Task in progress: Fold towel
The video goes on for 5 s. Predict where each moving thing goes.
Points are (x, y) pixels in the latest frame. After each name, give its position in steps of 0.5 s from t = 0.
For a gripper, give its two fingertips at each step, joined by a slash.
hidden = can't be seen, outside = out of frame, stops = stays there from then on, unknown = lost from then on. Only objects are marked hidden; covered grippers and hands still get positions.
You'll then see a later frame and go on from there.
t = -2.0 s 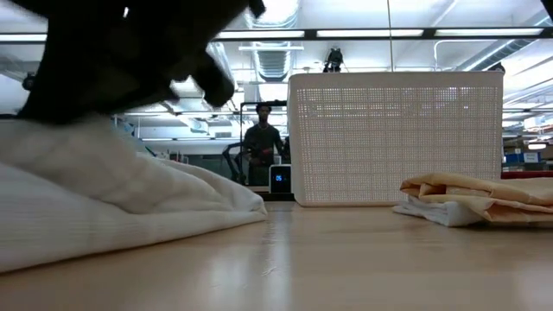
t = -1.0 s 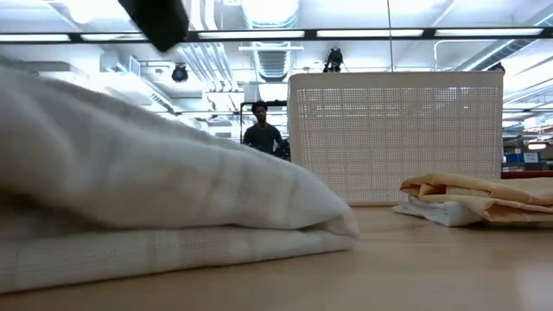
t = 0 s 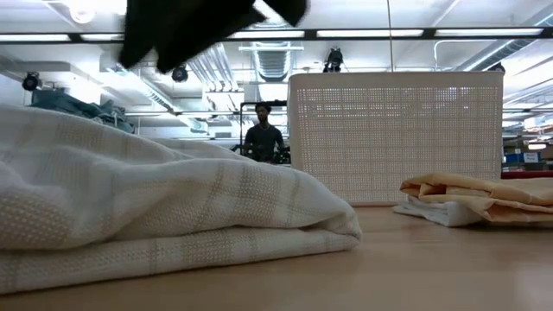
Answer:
white towel with beige plaid: (138, 206) (137, 216) (133, 216) (129, 216) (124, 216) (119, 216) (124, 216) (136, 216) (146, 216) (147, 218) (143, 219)
robot's left gripper: outside outside outside outside outside outside outside outside (82, 206)/(82, 206) (67, 225)/(67, 225) (112, 121)/(112, 121)
robot's right gripper: (105, 58)/(140, 64) (183, 210)/(184, 210) (173, 214)/(173, 214) (107, 143)/(107, 143) (210, 204)/(210, 204) (233, 175)/(233, 175) (282, 238)/(282, 238) (262, 119)/(262, 119) (244, 155)/(244, 155) (294, 217)/(294, 217) (265, 124)/(265, 124)

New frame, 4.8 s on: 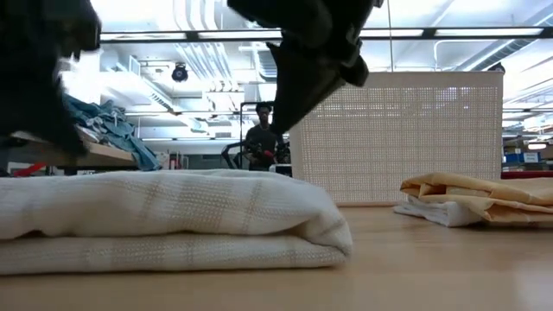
white towel with beige plaid: (143, 219) (143, 219) (150, 219) (158, 218) (153, 218) (168, 218) (176, 218) (180, 218) (194, 216) (215, 215) (191, 216)
robot's left gripper: (79, 178)/(79, 178) (119, 161)/(119, 161) (81, 213)/(81, 213) (99, 130)/(99, 130) (40, 246)/(40, 246) outside outside (101, 167)/(101, 167) (64, 188)/(64, 188) (34, 196)/(34, 196) (54, 214)/(54, 214)
robot's right gripper: (280, 145)/(280, 145) (240, 156)/(240, 156) (277, 226)/(277, 226) (240, 161)/(240, 161) (251, 185)/(251, 185) (283, 211)/(283, 211) (288, 151)/(288, 151) (301, 150)/(301, 150) (237, 164)/(237, 164) (249, 171)/(249, 171) (331, 181)/(331, 181)

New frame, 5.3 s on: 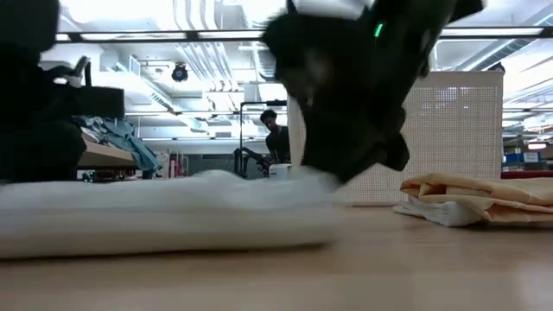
white towel with beige plaid: (151, 216) (121, 216) (130, 216) (148, 217) (159, 221) (164, 224) (179, 225) (217, 228) (223, 227) (179, 196) (187, 134)
robot's left gripper: (91, 215)/(91, 215) (35, 191)/(35, 191) (92, 201)/(92, 201) (114, 233)/(114, 233) (104, 236)/(104, 236) (129, 175)/(129, 175) (139, 192)/(139, 192) (148, 250)/(148, 250) (150, 252)/(150, 252) (151, 252)/(151, 252) (203, 184)/(203, 184)
robot's right gripper: (312, 217)/(312, 217) (341, 199)/(341, 199) (309, 193)/(309, 193) (310, 199)/(315, 202) (339, 193)/(363, 209) (325, 50)/(345, 98) (329, 152)/(354, 198) (336, 202)/(368, 231) (306, 207)/(342, 231) (189, 181)/(230, 231) (187, 122)/(191, 128)

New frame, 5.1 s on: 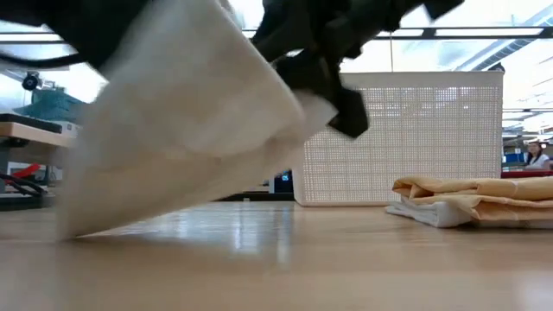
white towel with beige plaid: (192, 121) (330, 95) (393, 55) (475, 61) (499, 86) (501, 120) (501, 157) (501, 162) (501, 162) (508, 162) (499, 153)
robot's left gripper: (224, 160)/(224, 160) (275, 52)/(275, 52) (280, 43)/(280, 43) (301, 38)/(301, 38) (307, 62)/(307, 62) (341, 81)/(341, 81) (352, 74)/(352, 74) (433, 106)/(429, 114) (464, 124)/(450, 146) (493, 149)/(486, 172) (461, 159)/(460, 161)
robot's right gripper: (204, 99)/(207, 105) (324, 66)/(327, 71) (396, 25)/(398, 30) (448, 33)/(451, 36) (503, 63)/(505, 65) outside outside outside outside outside outside

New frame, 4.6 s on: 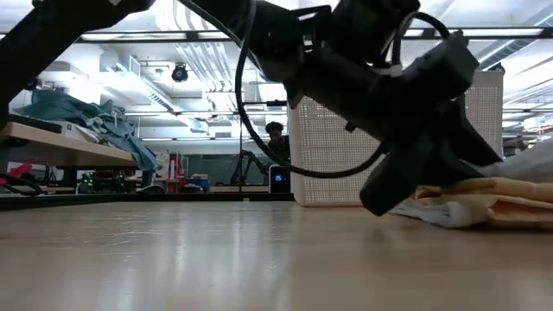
white towel with beige plaid: (510, 162) (496, 151) (478, 151) (460, 164) (456, 164) (456, 164) (460, 160) (464, 139) (447, 114) (436, 115) (430, 143)
orange checked towel: (489, 199) (482, 197) (472, 196) (461, 197) (458, 197) (458, 197) (459, 196) (450, 194) (434, 193) (428, 194) (427, 197)
white towel with red stripes: (480, 216) (474, 215) (466, 215) (456, 216) (453, 216) (453, 216) (454, 215) (449, 217) (437, 221) (431, 223) (429, 224)
robot's left gripper: (491, 163)/(485, 185) (455, 149)/(455, 150) (417, 145)/(417, 145) (385, 173)/(381, 177) (365, 138)/(356, 144) (363, 139)/(357, 140) (385, 163)/(382, 167) (369, 122)/(371, 125) (315, 59)/(316, 59) (233, 96)/(229, 95) (251, 74)/(248, 73)
robot's right gripper: outside outside outside outside outside outside/(544, 146) outside/(548, 174) (539, 130)/(539, 130) (469, 78)/(469, 78) (442, 56)/(442, 56) (495, 164)/(482, 155)

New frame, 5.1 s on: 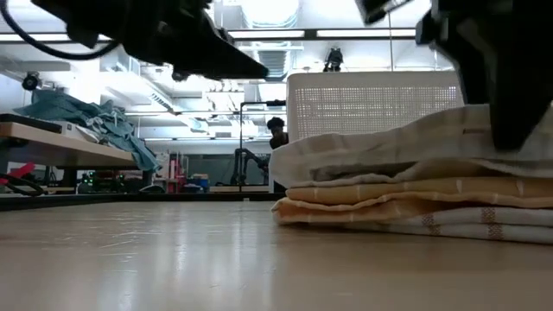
white towel with beige plaid: (428, 150) (428, 150) (432, 166) (421, 166) (419, 166) (419, 166) (415, 165) (410, 164) (410, 164) (408, 151) (393, 132)
orange checked towel: (427, 198) (427, 198) (429, 200) (417, 200) (415, 200) (415, 200) (415, 206) (415, 212) (415, 212) (410, 212) (393, 214)
white towel with red stripes: (429, 224) (429, 224) (431, 225) (422, 226) (420, 226) (420, 226) (415, 243) (410, 259) (410, 259) (403, 262) (379, 271)
robot's left gripper: (258, 76)/(255, 75) (350, 129)/(349, 132) (389, 168)/(388, 171) (344, 152)/(341, 153) (337, 113)/(334, 113) (343, 121)/(341, 120) (324, 140)/(322, 140) (260, 93)/(254, 89) (327, 103)/(326, 97) (326, 205)/(324, 205) (276, 230)/(275, 231)
robot's right gripper: (501, 161)/(483, 151) (531, 33)/(514, 39) outside outside outside (474, 118)/(474, 118) (529, 172)/(529, 172) (534, 124)/(534, 124) (540, 198)/(540, 198) (481, 183)/(481, 183) (489, 175)/(489, 175)

